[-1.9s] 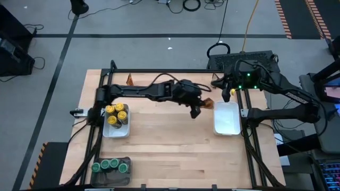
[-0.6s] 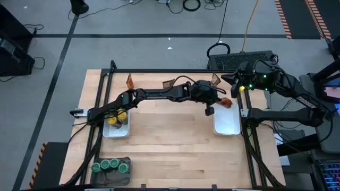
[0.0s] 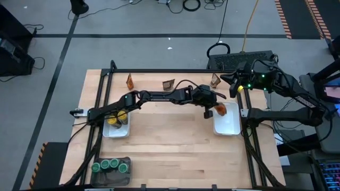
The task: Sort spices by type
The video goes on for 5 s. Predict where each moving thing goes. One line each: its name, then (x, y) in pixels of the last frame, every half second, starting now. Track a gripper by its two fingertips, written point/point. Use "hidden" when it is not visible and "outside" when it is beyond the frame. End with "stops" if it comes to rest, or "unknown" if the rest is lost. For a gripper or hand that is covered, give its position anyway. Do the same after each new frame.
robot's left gripper: (218, 104)/(218, 104) (220, 104)/(220, 104) (220, 103)/(220, 104) (219, 101)/(220, 106) (212, 90)/(213, 98) (186, 72)/(188, 79) (175, 64)/(178, 71) (168, 68)/(171, 74) (167, 72)/(170, 77) (169, 76)/(171, 82) (167, 79)/(170, 84)

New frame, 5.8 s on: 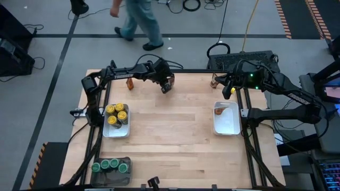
brown spice pouch: (170, 81) (184, 93) (199, 104) (216, 112) (223, 115) stops
robot's left gripper: (168, 82)/(168, 82) (177, 85)/(177, 85) (195, 104)/(195, 104) (210, 111)/(210, 111) (220, 116)/(220, 116) (221, 113)/(221, 113) (217, 112)/(217, 112) (217, 112)/(217, 113) (217, 109)/(217, 113) (192, 93)/(192, 97) (144, 64)/(147, 66)
robot's right gripper: (215, 79)/(215, 79) (214, 78)/(214, 78) (214, 76)/(214, 76) (214, 77)/(214, 77) (220, 78)/(220, 78) stops

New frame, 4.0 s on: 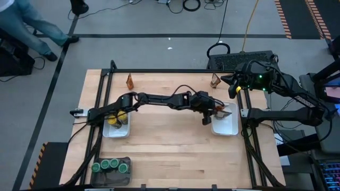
orange spice pouch: (130, 82) (130, 82) (130, 82) (130, 82) (130, 82) (130, 82) (129, 82) (132, 80) (155, 87) (185, 99) (211, 110)
robot's left gripper: (217, 109)/(217, 113) (192, 93)/(192, 97) (144, 64)/(147, 66) (127, 73)/(131, 75) (125, 74)/(133, 78) (126, 79)/(134, 83) (126, 80)/(132, 82) (130, 81)/(130, 81) (147, 82)/(147, 82) (183, 98)/(183, 98) (207, 107)/(207, 107)

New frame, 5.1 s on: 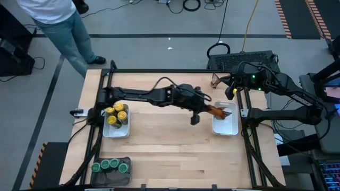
orange spice pouch: (216, 112) (225, 118) (223, 118) (222, 118) stops
robot's left gripper: (211, 109)/(211, 109) (219, 116)/(219, 116) (220, 117)/(220, 117) (218, 118)/(218, 118) (216, 118)/(216, 118) (216, 118)/(216, 118) (216, 117)/(216, 117) (216, 117)/(216, 117) (216, 116)/(216, 118) (215, 109)/(216, 117) (212, 99)/(213, 107)

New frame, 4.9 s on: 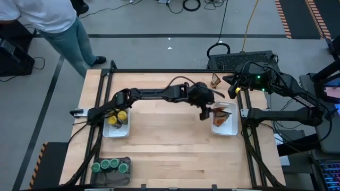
robot's left gripper: (215, 103)/(216, 111) (206, 78)/(207, 86) (204, 67)/(207, 73) (189, 65)/(190, 69) (175, 72)/(177, 75) (176, 78)/(178, 81) (177, 79)/(179, 82) stops
robot's right gripper: (222, 78)/(222, 78) (224, 78)/(224, 78) (223, 77)/(223, 77) (220, 73)/(220, 73) (217, 73)/(220, 71) (213, 77)/(219, 72) (213, 84)/(219, 79) stops

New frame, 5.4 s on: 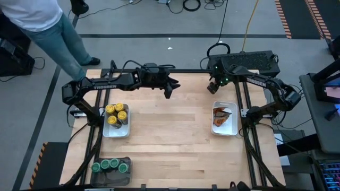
brown spice pouch: (213, 83) (205, 91) (198, 99) (191, 112) (192, 118) stops
robot's left gripper: (178, 82)/(180, 85) (180, 86)/(182, 90) (180, 92)/(181, 96) (177, 98)/(177, 102) (177, 98)/(177, 102) (179, 103)/(179, 108) (191, 110)/(191, 115) (195, 110)/(196, 120) (192, 111)/(193, 121) (192, 113)/(193, 121) (192, 114)/(193, 119)
robot's right gripper: (210, 86)/(215, 82) (211, 87)/(212, 87) (201, 99)/(201, 99) (194, 113)/(194, 113) (194, 118)/(194, 117) (192, 116)/(193, 110) (209, 101)/(211, 95) (215, 100)/(216, 93) stops

